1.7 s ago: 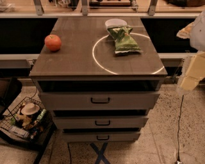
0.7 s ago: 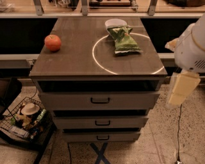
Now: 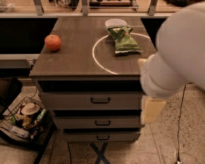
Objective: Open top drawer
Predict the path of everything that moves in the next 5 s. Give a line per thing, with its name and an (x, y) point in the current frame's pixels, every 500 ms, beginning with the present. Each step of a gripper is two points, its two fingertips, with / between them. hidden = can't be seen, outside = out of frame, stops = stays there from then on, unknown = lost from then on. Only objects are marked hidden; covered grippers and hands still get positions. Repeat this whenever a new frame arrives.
gray top drawer: (100, 87) (100, 87) (100, 87) (100, 87) (100, 87) (100, 87) (100, 87) (100, 87) (100, 89) (100, 92) (100, 93)
robot gripper: (139, 60)/(146, 123) (128, 72)/(132, 133) (123, 76)/(126, 136) (119, 80)/(122, 136) (111, 87)/(116, 138) (108, 89)/(114, 137) (107, 90)/(112, 137) (107, 93)/(109, 135) (106, 101)/(106, 125) (105, 109)/(105, 117) (106, 110)/(105, 118)

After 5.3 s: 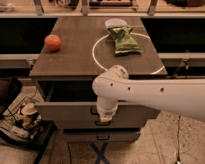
gray top drawer: (100, 94) (100, 96) (100, 97) (100, 99) stops
robot gripper: (106, 111)/(105, 119) (106, 114)/(106, 120) (107, 116)/(107, 122) (109, 117)/(109, 122) (111, 111)/(111, 117) (116, 107)/(116, 113) (124, 102)/(124, 108) (127, 99)/(128, 105) (129, 99)/(129, 104) (129, 100)/(129, 105) (129, 103)/(130, 108)

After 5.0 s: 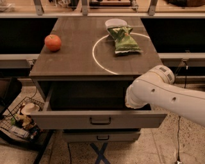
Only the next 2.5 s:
gray top drawer: (100, 100) (100, 102) (100, 106) (99, 111) (99, 116) (99, 120)
robot gripper: (129, 103)/(130, 108) (129, 110)/(132, 114) (129, 117)/(132, 121) (128, 126)/(131, 129) (127, 134)/(131, 137) (126, 136)/(129, 140)

